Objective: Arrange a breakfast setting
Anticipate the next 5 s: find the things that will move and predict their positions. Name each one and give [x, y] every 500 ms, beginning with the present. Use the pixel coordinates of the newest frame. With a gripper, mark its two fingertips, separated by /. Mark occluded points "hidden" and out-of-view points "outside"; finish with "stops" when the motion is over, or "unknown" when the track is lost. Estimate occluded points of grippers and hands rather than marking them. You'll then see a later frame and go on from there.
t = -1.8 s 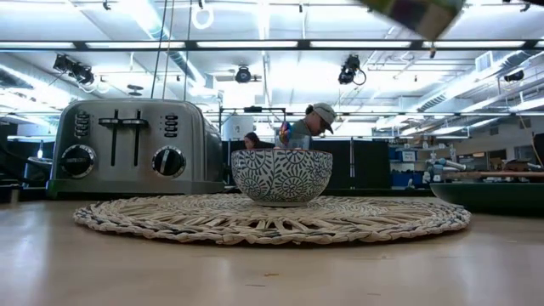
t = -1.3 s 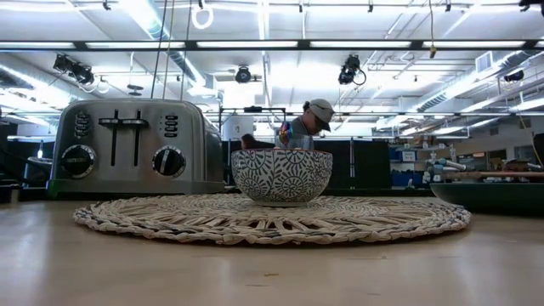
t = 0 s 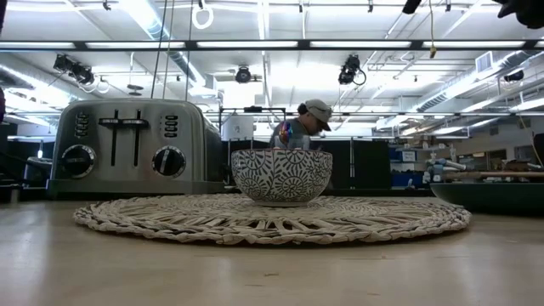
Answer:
Panda Puffs cereal box: hidden [355, 2] [367, 7] [364, 6] [361, 4] [400, 55] [414, 98] [417, 121] [418, 135] stops
robot's right gripper: outside outside outside outside outside [393, 36]/[394, 37] [405, 90]/[406, 90] [417, 128]/[419, 128] [403, 141]/[418, 141] [415, 146]/[434, 147] [418, 138]/[436, 137]

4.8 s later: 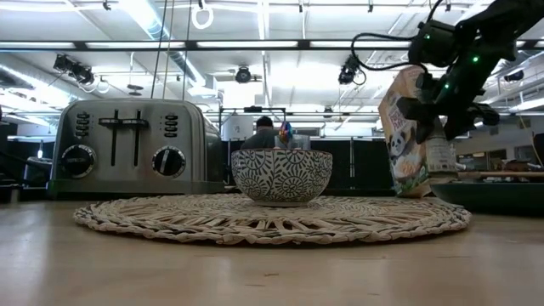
robot's right gripper: [417, 144]/[436, 146] [418, 143]/[439, 142] [409, 143]/[436, 141] [408, 138]/[433, 137] [417, 130]/[442, 132] [423, 88]/[444, 95] outside/[382, 29] outside/[316, 9] outside [235, 16]/[253, 26] [271, 100]/[286, 102]

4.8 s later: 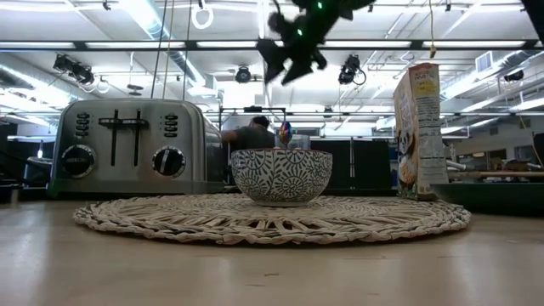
iridescent spoon: [286, 153] [286, 153] [286, 153] [286, 153] [287, 153] [289, 153] [286, 130] [297, 84] [333, 30] [401, 7] [408, 104]
robot's right gripper: [264, 83]/[281, 84] [273, 115]/[286, 119] [278, 128]/[287, 130] [276, 127]/[282, 130] [279, 129]/[281, 129] [281, 129]/[282, 129] [277, 108]/[278, 109] [270, 35]/[270, 36] outside outside [365, 91]/[367, 91]

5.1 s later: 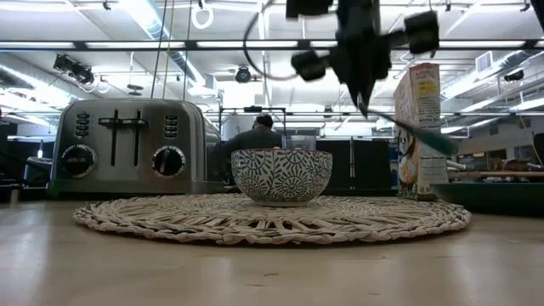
iridescent spoon: [406, 128] [401, 179] [397, 195] [382, 201] [381, 199] [376, 199] [372, 200] [372, 200] [381, 201] stops
robot's right gripper: [362, 107]/[364, 106] [372, 156]/[373, 156] [367, 185]/[369, 184] [360, 189]/[373, 189] [368, 196]/[385, 197] [375, 210]/[383, 211] [371, 200]/[374, 201] [357, 211]/[365, 212] [362, 197]/[381, 199] [416, 150]/[436, 148] [454, 189]/[474, 185]

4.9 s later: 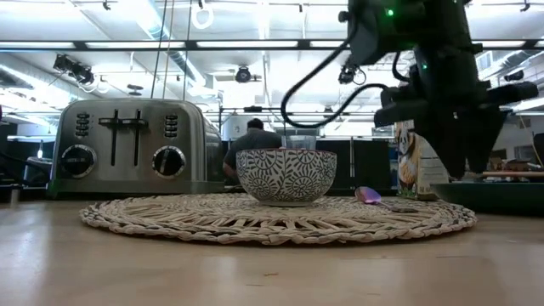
dark green plate: [512, 198] [512, 198] [511, 192] [500, 167] [494, 132] [480, 109] [422, 84] [313, 45] [168, 27] [80, 87] [98, 149]
robot's right gripper: [461, 182]/[481, 177] [464, 206]/[477, 204] [469, 207]/[472, 206] [452, 159]/[454, 158] [481, 111]/[481, 111] [528, 113]/[527, 113] [485, 72]/[483, 72] [403, 57]/[401, 57] [271, 1]/[268, 0] [182, 136]/[179, 134] [205, 173]/[202, 172]

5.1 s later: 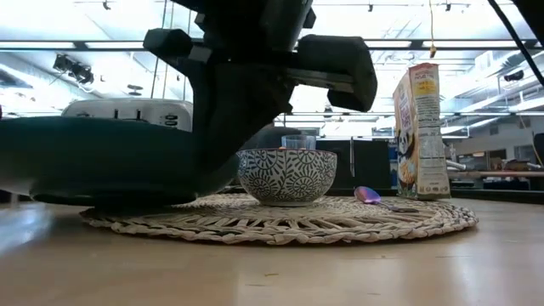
dark green plate: [102, 162] [102, 194] stops
slice of toast: hidden hidden hidden hidden hidden hidden hidden hidden [177, 2] [139, 9] [116, 14]
robot's left gripper: outside outside outside [187, 72]/[202, 70] [187, 102]/[201, 102] [191, 115]/[203, 116] [197, 117]/[198, 117] [191, 68]/[192, 67] outside outside outside
robot's right gripper: [205, 174]/[202, 172] [218, 174]/[200, 167] outside outside outside outside outside outside outside outside outside

